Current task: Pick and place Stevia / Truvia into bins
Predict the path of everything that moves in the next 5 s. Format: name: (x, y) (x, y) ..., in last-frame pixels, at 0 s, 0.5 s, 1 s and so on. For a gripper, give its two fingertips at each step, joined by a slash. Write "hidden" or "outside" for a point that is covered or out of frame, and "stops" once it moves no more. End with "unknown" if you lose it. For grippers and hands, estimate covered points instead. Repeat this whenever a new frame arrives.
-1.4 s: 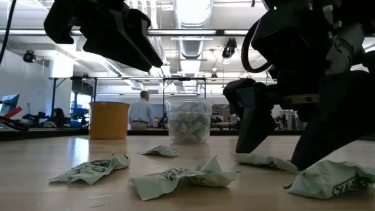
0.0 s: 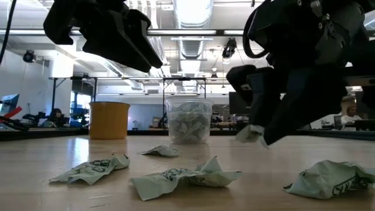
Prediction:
pale green sweetener packet: (253, 135) (229, 114) (205, 92) (195, 87) (202, 98) stops
robot's left gripper: (158, 66)/(149, 69) (158, 66)/(149, 69) (159, 55)/(151, 56) (159, 54)/(151, 56) (157, 54)/(148, 56) (97, 74)/(73, 67) outside outside outside outside outside
robot's right gripper: (261, 141)/(250, 138) (230, 93)/(226, 91) (197, 73)/(197, 70) (194, 86)/(194, 84) (197, 82)/(197, 78) (240, 58)/(236, 59) (266, 48)/(256, 51) (267, 49)/(257, 53) (267, 50)/(257, 53) (268, 53)/(259, 57) (269, 54)/(259, 57)

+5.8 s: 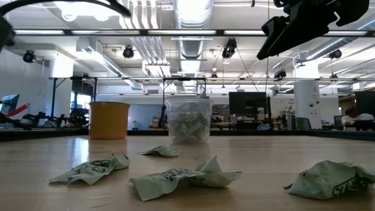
pale green sweetener packet: hidden (73, 119) (164, 60) (186, 76) (185, 90) (187, 96) stops
pale green sweetener packet: (330, 179) (330, 179) (330, 179) (330, 179) (330, 179) (330, 179) (330, 179) (330, 179) (329, 179) (321, 172) (306, 133)
robot's left gripper: outside (67, 120)/(61, 124) (160, 62)/(160, 65) (181, 78)/(182, 80) (180, 86)/(181, 89) (169, 82)/(171, 85) (151, 74)/(145, 76) (142, 69)/(132, 70) (138, 70)/(128, 70) (136, 71)/(126, 72) (136, 72)/(125, 72)
robot's right gripper: (269, 55)/(259, 58) (269, 55)/(259, 58) (270, 56)/(260, 59) (270, 58)/(260, 61) (271, 58)/(261, 61) (280, 56)/(267, 62) (326, 51)/(288, 67) (342, 91)/(281, 104) outside/(308, 179) (366, 189)/(323, 185) (328, 145)/(325, 145)

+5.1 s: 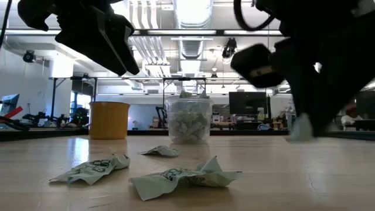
pale green sweetener packet: (186, 96) (186, 96) (186, 96) (186, 98) (186, 102) (186, 106) stops
pale green sweetener packet: (304, 128) (224, 89) (194, 87) (185, 89) (188, 95) (192, 102) stops
robot's left gripper: (136, 72)/(125, 72) (135, 73)/(124, 75) (135, 73)/(125, 75) (135, 73)/(125, 75) (135, 74)/(124, 75) (135, 74)/(124, 76) (135, 74)/(124, 76) (146, 76)/(133, 76) (155, 107)/(140, 113) (164, 137)/(150, 144) (160, 149)/(150, 154)
robot's right gripper: (312, 134)/(310, 134) (220, 90)/(219, 89) (195, 88)/(195, 88) (186, 88)/(186, 88) (187, 102)/(187, 102) (189, 104)/(188, 103) (193, 92)/(190, 89) (250, 52)/(242, 55) (311, 58)/(299, 64) (310, 53)/(300, 59) (310, 53)/(300, 59)

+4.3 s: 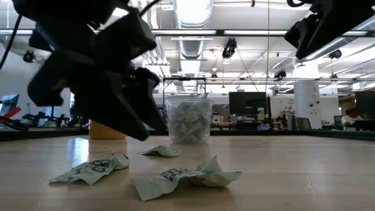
pale green sweetener packet: (160, 151) (160, 151) (160, 151) (179, 124) (195, 83) (191, 93) (184, 103) (187, 105) stops
robot's left gripper: (162, 127)/(147, 133) (162, 149)/(149, 156) (157, 150)/(153, 152) (171, 138)/(170, 138) (190, 79)/(190, 79) (191, 89)/(191, 89) (181, 107)/(181, 108) (185, 102)/(185, 102) (186, 89)/(187, 93) (175, 78)/(174, 79) (156, 72)/(147, 71)
robot's right gripper: (309, 51)/(299, 58) (310, 53)/(300, 59) (310, 53)/(299, 59) (309, 53)/(300, 59) (309, 53)/(299, 59) (309, 54)/(300, 59) (309, 54)/(300, 59) (309, 54)/(300, 59) (308, 54)/(300, 59) (332, 51)/(319, 58) outside

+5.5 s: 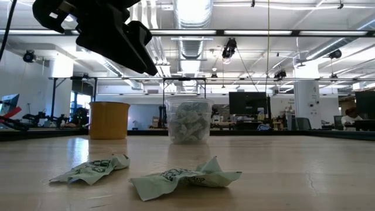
pale green sweetener packet: hidden hidden hidden hidden hidden (262, 95) (222, 76) (190, 69) (185, 77) (183, 84) (184, 92)
robot's left gripper: (153, 73)/(145, 71) (152, 75)/(144, 73) (151, 76)/(142, 74) (145, 85)/(136, 85) (146, 84)/(137, 84) (138, 84)/(126, 82) (130, 87)/(116, 84) (129, 89)/(114, 86) stops
robot's right gripper: outside outside outside outside outside (330, 99)/(329, 98) (229, 78)/(229, 78) (191, 75)/(191, 75) (187, 83)/(187, 83) (186, 93)/(186, 93) (187, 97)/(187, 97)

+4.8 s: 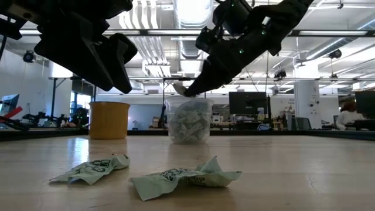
pale green sweetener packet: (183, 90) (186, 96) (187, 99) stops
pale green sweetener packet: (91, 170) (91, 170) (91, 170) (91, 170) (92, 170) (92, 170) (92, 170) (97, 170) (103, 170) (127, 139) (165, 98)
robot's left gripper: (127, 90)/(113, 88) (127, 91)/(112, 89) (127, 92)/(113, 89) (127, 92)/(113, 90) (129, 93)/(115, 91) (128, 135)/(105, 135) (126, 141)/(97, 139) (119, 182)/(82, 189) (114, 177)/(97, 180) (119, 157)/(117, 157) (167, 80)/(167, 81)
robot's right gripper: (186, 94)/(186, 94) (188, 100)/(188, 100) (190, 101)/(190, 101) (190, 98)/(189, 99) (206, 65)/(202, 69) (281, 53)/(269, 60) (333, 36)/(316, 45) (333, 32)/(317, 41) (332, 33)/(318, 41) (326, 36)/(313, 43) (324, 35)/(313, 42)

